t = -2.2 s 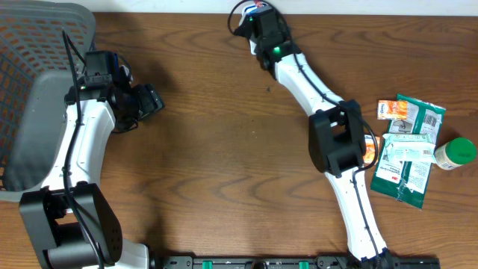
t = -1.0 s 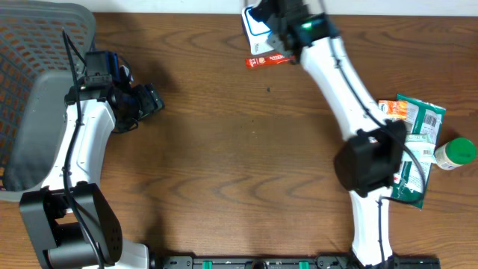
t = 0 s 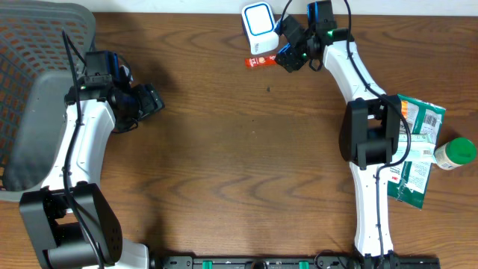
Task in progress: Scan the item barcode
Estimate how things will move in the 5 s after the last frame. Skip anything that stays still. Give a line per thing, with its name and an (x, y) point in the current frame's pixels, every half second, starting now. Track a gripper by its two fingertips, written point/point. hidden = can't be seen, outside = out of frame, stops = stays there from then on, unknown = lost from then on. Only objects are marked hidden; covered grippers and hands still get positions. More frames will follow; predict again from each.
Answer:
red stick sachet: (273, 59) (267, 61) (263, 68) (258, 66) (253, 66) (250, 70) (262, 89) (303, 138) (320, 166) stops
robot's right gripper: (276, 60)/(290, 46) (279, 68)/(284, 63) (268, 88)/(279, 76) (261, 81)/(271, 69) (258, 68)/(269, 56) (255, 80)/(259, 75) (266, 96)/(266, 96) (337, 108)/(337, 108) (340, 119)/(379, 120) (339, 115)/(377, 116) (342, 90)/(382, 93)

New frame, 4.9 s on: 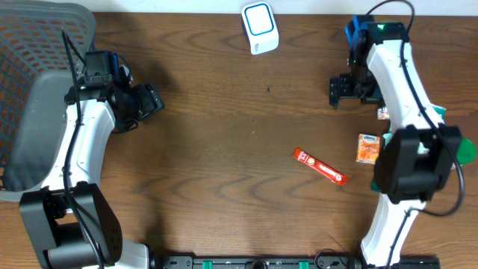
robot's left gripper: (136, 117)/(160, 102) (136, 117)/(160, 102) (136, 117)/(160, 102) (136, 117)/(160, 102) (136, 117)/(160, 102) (136, 117)/(160, 102) (136, 117)/(160, 102) (136, 117)/(160, 102) (113, 98)/(141, 82) (83, 120)/(120, 110) (106, 166)/(139, 159)
robot's right gripper: (338, 104)/(376, 106) (408, 70)/(466, 83) (444, 154)/outside (405, 158)/(455, 168) (387, 142)/(432, 144) (347, 151)/(386, 153) (344, 152)/(384, 152) stops

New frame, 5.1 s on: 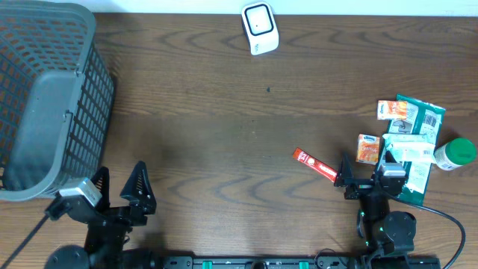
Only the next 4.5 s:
robot's left gripper: (107, 166)/(141, 161) (86, 146)/(128, 157) (113, 139)/(147, 144) (128, 156)/(155, 149) (124, 154)/(157, 151) stops

